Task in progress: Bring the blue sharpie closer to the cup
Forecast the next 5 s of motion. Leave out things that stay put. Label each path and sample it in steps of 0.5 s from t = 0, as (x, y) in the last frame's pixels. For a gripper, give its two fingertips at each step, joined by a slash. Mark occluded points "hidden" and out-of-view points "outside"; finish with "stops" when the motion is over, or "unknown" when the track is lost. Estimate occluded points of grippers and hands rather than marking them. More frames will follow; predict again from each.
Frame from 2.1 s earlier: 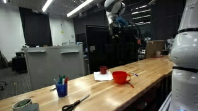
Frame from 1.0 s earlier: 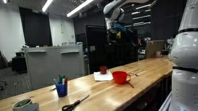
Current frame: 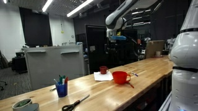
blue sharpie marker: (135, 74) (135, 74) (135, 74) (135, 74) (135, 74) (135, 74) (135, 74) (135, 74) (135, 74) (135, 74) (131, 71)
gripper: (115, 55)/(108, 56) (118, 57)/(111, 58) (126, 57)/(119, 59) (131, 62)/(123, 63) (133, 65)/(125, 65) (133, 65)/(126, 66) (138, 67)/(130, 68) (139, 72)/(131, 72) (137, 75)/(131, 75) (135, 74)/(134, 74) (131, 72)/(130, 72)

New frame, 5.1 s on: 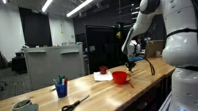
blue sharpie marker: (130, 71) (119, 61) (110, 60) (104, 65) (96, 71) (90, 75) (90, 76) (89, 77) (84, 80) (80, 80) (84, 75)
gripper: (130, 71)/(129, 71) (119, 61)/(118, 61) (110, 59)/(109, 59) (105, 67)/(104, 68) (95, 72)/(94, 72) (90, 76)/(89, 77) (90, 77)/(90, 77) (90, 77)/(89, 78) (84, 81)/(83, 82) (80, 80)/(78, 80) (84, 74)/(83, 74)

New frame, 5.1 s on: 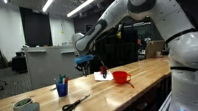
blue sharpie marker: (84, 74) (88, 76) (90, 80) (93, 83) (96, 84) (99, 83) (103, 81) stops
gripper: (85, 74)/(84, 74) (89, 77)/(88, 77) (91, 81)/(89, 81) (92, 82)/(89, 83) (91, 70)/(84, 71) (102, 57)/(95, 59) (105, 62)/(98, 66) (109, 65)/(102, 69) (109, 65)/(102, 69) (108, 68)/(102, 72) (110, 74)/(104, 80)

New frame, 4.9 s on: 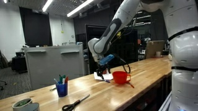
gripper: (110, 74)/(103, 79) (110, 78)/(105, 83) (108, 78)/(102, 84) (102, 73)/(97, 79) (97, 71)/(92, 76) (92, 74)/(86, 79) (89, 74)/(84, 80) (89, 75)/(84, 81) (86, 77)/(81, 82) stops

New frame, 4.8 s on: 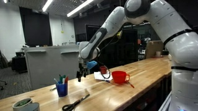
blue sharpie marker: (105, 80) (105, 81) (104, 81) (103, 81) (103, 82) (102, 82) stops
gripper: (84, 77)/(80, 82) (86, 78)/(81, 81) (87, 80)/(81, 83) (86, 82)/(80, 85) (82, 83)/(77, 86) (80, 84)/(74, 87) (78, 83)/(71, 86) (75, 83)/(69, 86) (81, 80)/(76, 84) (88, 72)/(83, 77) (91, 58)/(87, 62)

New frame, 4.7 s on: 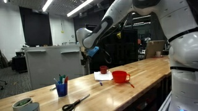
gripper: (90, 63)/(85, 68) (91, 59)/(87, 64) (100, 61)/(95, 66) (111, 69)/(104, 72) (110, 74)/(103, 76) (108, 76)/(100, 78) (105, 79)/(95, 81) (103, 86)/(92, 87) (101, 86)/(91, 87) (101, 81)/(92, 83) (103, 83)/(93, 85)

